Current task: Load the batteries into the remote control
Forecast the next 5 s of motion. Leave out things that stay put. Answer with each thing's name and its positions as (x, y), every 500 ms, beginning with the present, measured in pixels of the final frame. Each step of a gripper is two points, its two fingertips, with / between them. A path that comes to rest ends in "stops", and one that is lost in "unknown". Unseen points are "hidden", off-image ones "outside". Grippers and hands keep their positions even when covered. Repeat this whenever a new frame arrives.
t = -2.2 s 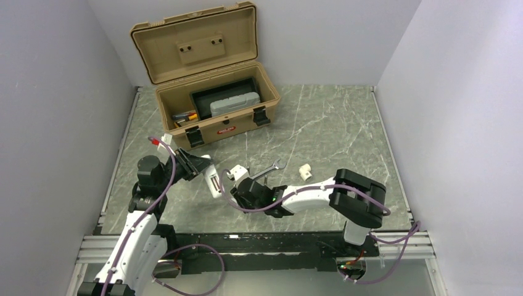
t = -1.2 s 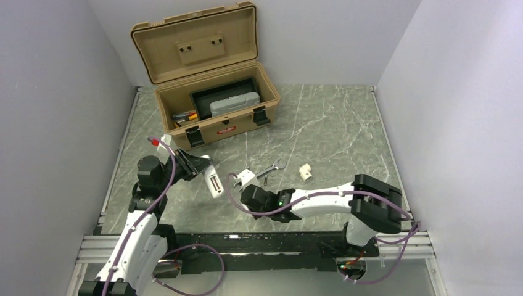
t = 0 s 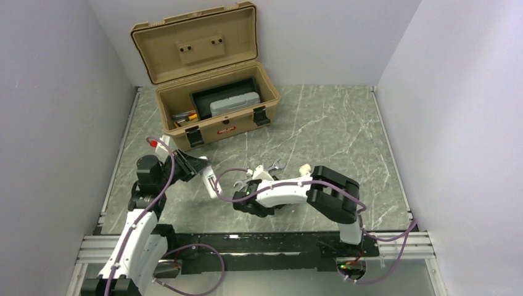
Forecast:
robot's right gripper: (291, 193)/(294, 191) (281, 196)/(293, 191) (292, 198)/(303, 200) (291, 193)/(298, 195) (285, 190)/(291, 192) (283, 192)/(290, 193) (281, 196)/(288, 196) (283, 196)/(288, 196) (289, 200)/(299, 199) (292, 201)/(303, 202) (294, 200)/(301, 202)

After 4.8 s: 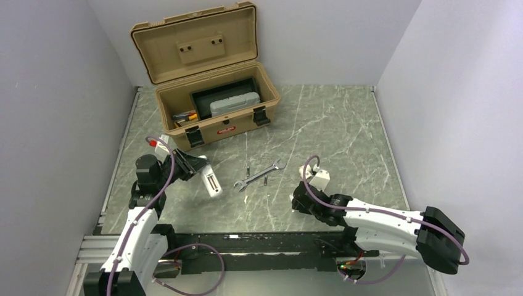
robot's right gripper: (293, 200)/(302, 202) (292, 199)/(298, 200) (290, 198)/(296, 199) (287, 199)/(294, 200) (283, 199)/(295, 199) (287, 199)/(295, 200) (285, 198)/(290, 199) (282, 197)/(287, 197) (278, 197)/(285, 197) (278, 196)/(282, 196) (285, 199)/(285, 199)

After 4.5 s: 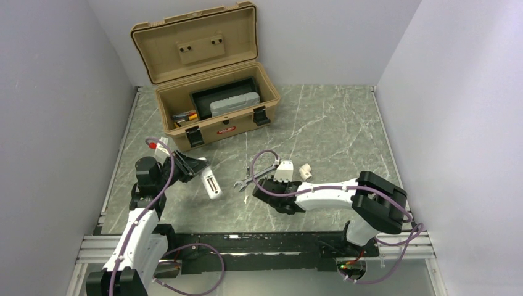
white remote control: (209, 178) (209, 178) (209, 178) (212, 178) (229, 179) (245, 180) (260, 180) (268, 182) (273, 181) stops
robot's left gripper: (207, 164)/(208, 162) (206, 164)/(208, 162) (206, 164)/(208, 162) (207, 164)/(209, 162) (214, 164)/(216, 163) (242, 170)/(245, 170) (263, 163)/(266, 163) (271, 167)/(274, 168) (274, 167)/(277, 168) stops
robot's right gripper: (278, 196)/(282, 196) (286, 200)/(286, 200) (291, 199)/(294, 199) (291, 202)/(299, 202) (281, 199)/(288, 200) (280, 199)/(286, 200) (282, 199)/(286, 200) (282, 198)/(286, 200) (285, 199)/(289, 200) stops

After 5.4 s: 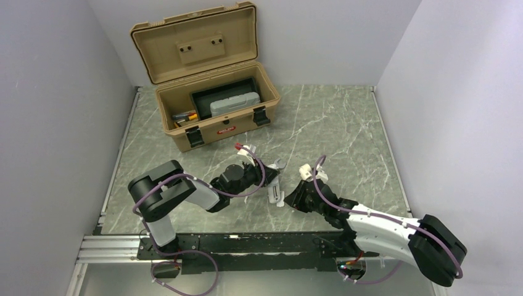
white remote control: (274, 183) (274, 183) (274, 184) (274, 184) (272, 180) (244, 172) (219, 174) (208, 179) stops
white battery cover: (280, 199) (280, 199) (280, 199) (281, 199) (288, 199) hidden hidden (293, 190) stops
robot's left gripper: (276, 170)/(279, 171) (276, 170)/(279, 171) (276, 170)/(279, 171) (276, 170)/(279, 170) (274, 167)/(278, 168) (254, 149)/(257, 150) (211, 158)/(215, 157) (206, 165)/(210, 164) stops
robot's right gripper: (285, 199)/(290, 201) (283, 198)/(287, 199) (282, 197)/(285, 198) (282, 198)/(283, 198) (292, 199)/(292, 199) (296, 175)/(296, 175) (293, 178)/(293, 178) (292, 187)/(295, 184) (280, 187)/(288, 183) (270, 183)/(277, 182) (260, 180)/(267, 180)

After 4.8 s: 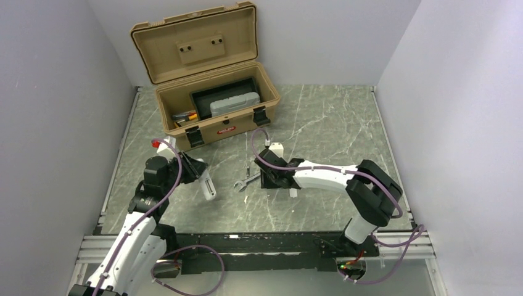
white remote control: (205, 179) (205, 179) (205, 178) (207, 179) (217, 179) (230, 181) stops
robot's left gripper: (203, 165)/(206, 164) (202, 164)/(206, 163) (202, 164)/(206, 163) (203, 164)/(207, 163) (217, 164)/(219, 163) (232, 166)/(234, 165) (229, 161)/(231, 160) (228, 159)/(230, 158) (229, 161)/(231, 160) stops
robot's right gripper: (263, 183)/(270, 183) (262, 179)/(268, 179) (264, 180)/(268, 180) (267, 181)/(269, 181) (259, 169)/(260, 168) (244, 177)/(245, 176) (240, 178)/(242, 177) (238, 180)/(239, 180) stops

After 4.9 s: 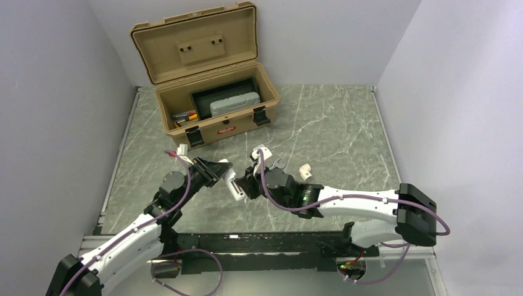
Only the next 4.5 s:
white remote control: (232, 180) (233, 181) (233, 181) (234, 181) (234, 181) (235, 180) (238, 185) (242, 193) stops
small dark battery: (235, 186) (236, 187) (237, 188) (238, 188) (238, 188) (240, 187) (242, 193) (243, 201) stops
robot's left gripper: (229, 164)/(231, 163) (230, 165)/(231, 163) (230, 165)/(232, 163) (231, 165)/(233, 164) (232, 165)/(233, 164) (232, 165)/(234, 163) (235, 167)/(236, 166) (245, 177)/(246, 176) (249, 178)/(249, 177) (250, 179)/(250, 178)
robot's right gripper: (237, 180)/(238, 180) (237, 181)/(239, 180) (238, 181)/(239, 180) (239, 184)/(241, 183) (239, 184)/(241, 183) (240, 183)/(244, 180) (245, 179)/(252, 174) (254, 192)/(258, 183) (251, 197)/(253, 188) (246, 202)/(247, 193)

